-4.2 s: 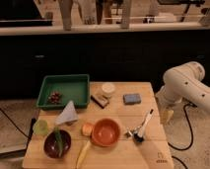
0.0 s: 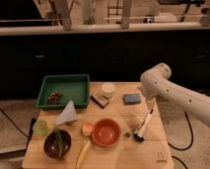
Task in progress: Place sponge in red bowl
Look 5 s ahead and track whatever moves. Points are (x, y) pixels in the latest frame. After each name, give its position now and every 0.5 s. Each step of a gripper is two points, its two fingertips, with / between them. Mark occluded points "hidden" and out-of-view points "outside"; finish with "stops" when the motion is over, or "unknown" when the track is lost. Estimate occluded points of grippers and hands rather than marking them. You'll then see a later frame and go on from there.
robot gripper: (150, 109)/(137, 88) (149, 108)/(136, 88) (149, 107)/(135, 89) (148, 107)/(134, 89) (148, 107)/(134, 89) (147, 108)/(134, 89) (147, 108)/(133, 89) (146, 108)/(133, 90) (146, 108)/(133, 90) stops

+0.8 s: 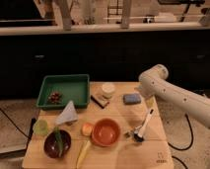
robot gripper: (149, 107)/(135, 89) (148, 107)/(135, 89) (148, 107)/(134, 89) (147, 107)/(134, 89) (147, 108)/(134, 89) (146, 108)/(133, 90) (146, 108)/(133, 90) (145, 108)/(133, 90) (145, 108)/(132, 90) stops

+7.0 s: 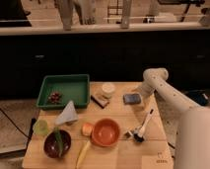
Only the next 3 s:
robot gripper: (144, 109)/(132, 90) (143, 108)/(131, 91) (142, 107)/(132, 91) (142, 105)/(132, 92) (141, 103)/(133, 92) (140, 101)/(134, 93) (139, 100)/(134, 93)

